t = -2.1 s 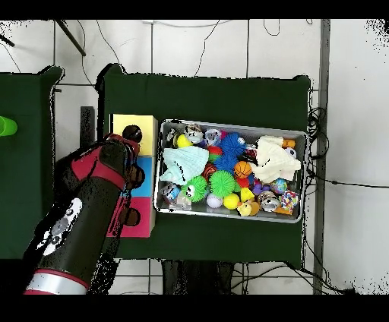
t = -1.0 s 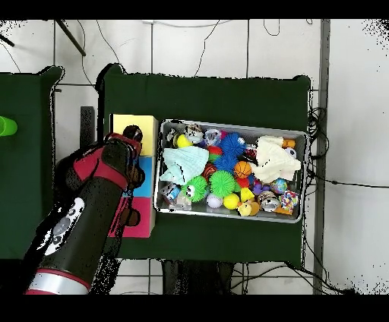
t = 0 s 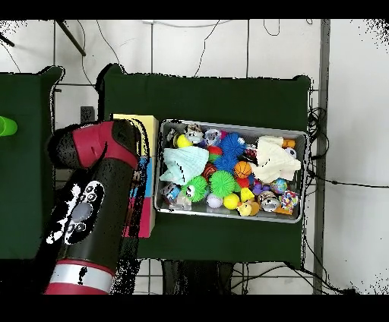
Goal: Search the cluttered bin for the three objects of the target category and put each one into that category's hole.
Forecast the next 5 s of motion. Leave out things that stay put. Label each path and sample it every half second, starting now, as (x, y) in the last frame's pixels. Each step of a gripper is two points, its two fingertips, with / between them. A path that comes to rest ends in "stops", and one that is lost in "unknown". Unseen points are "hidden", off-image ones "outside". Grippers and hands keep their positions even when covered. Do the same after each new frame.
gripper: (141, 134)/(142, 135) (145, 122)/(145, 122) (153, 112)/(153, 112) (205, 98)/(205, 98) (234, 117)/(234, 117) (229, 128)/(229, 128) (233, 134)/(233, 134) (229, 134)/(229, 134) (227, 134)/(227, 134) (246, 145)/(246, 145) (262, 163)/(262, 163)

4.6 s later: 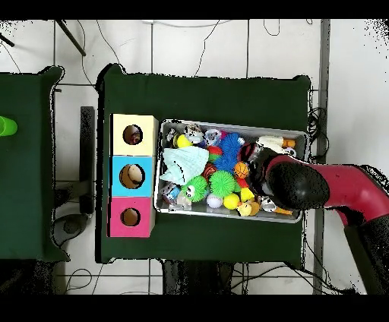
gripper: (252, 149)/(252, 149) (262, 163)/(262, 163) (255, 165)/(258, 165) (248, 167)/(259, 168) (254, 171)/(265, 172) (263, 167)/(274, 168) (270, 160)/(281, 162) (271, 155)/(282, 157) (273, 159)/(283, 160) (278, 170)/(288, 172) (276, 174)/(286, 176)

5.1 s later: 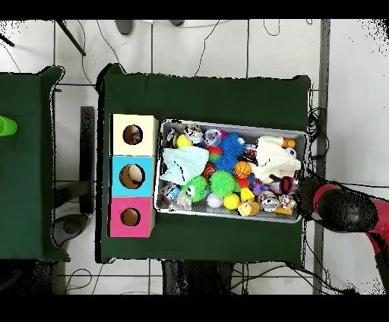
gripper: (275, 175)/(285, 177) (269, 178)/(279, 179) (264, 180)/(273, 182) (265, 183)/(274, 184) (272, 192)/(281, 193) (284, 182)/(295, 183) (292, 177)/(305, 177) (290, 174)/(303, 173) (275, 172)/(288, 169) (264, 173)/(276, 171) (266, 181)/(278, 179)

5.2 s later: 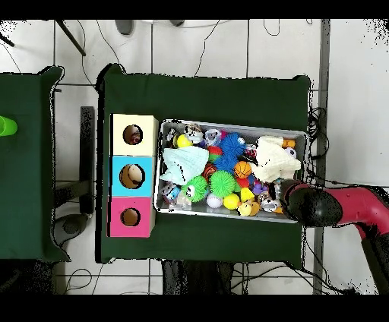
gripper: (270, 182)/(282, 180) (276, 181)/(288, 180) (277, 181)/(288, 179) (272, 178)/(283, 176) (273, 180)/(284, 179) (277, 181)/(288, 181) (277, 185)/(288, 184) (273, 197)/(284, 196) (271, 199)/(282, 198) (264, 195)/(274, 195) (263, 193)/(272, 193)

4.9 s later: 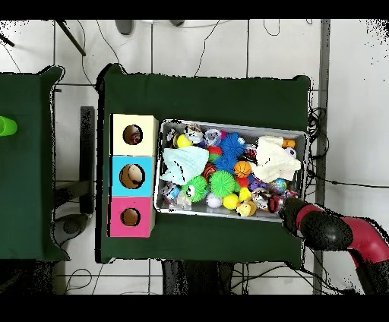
gripper: (263, 193)/(272, 193) (264, 194)/(273, 194) (270, 197)/(279, 196) (276, 195)/(285, 194) (277, 195)/(286, 194) (278, 195)/(287, 194) (279, 193)/(288, 192) (283, 190)/(291, 188) (289, 189)/(289, 189) (292, 189)/(292, 189) (293, 190)/(303, 187)

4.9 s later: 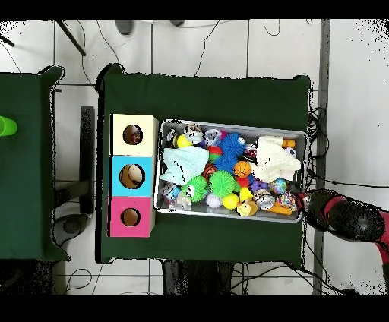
gripper: (294, 189)/(295, 189) (295, 189)/(305, 187) (300, 190)/(311, 187) (301, 190)/(313, 186) (291, 185)/(303, 180) (284, 182)/(296, 177) (280, 187)/(291, 183) (276, 191)/(287, 186) (273, 192)/(284, 188) (274, 193)/(285, 191) (274, 195)/(284, 192)

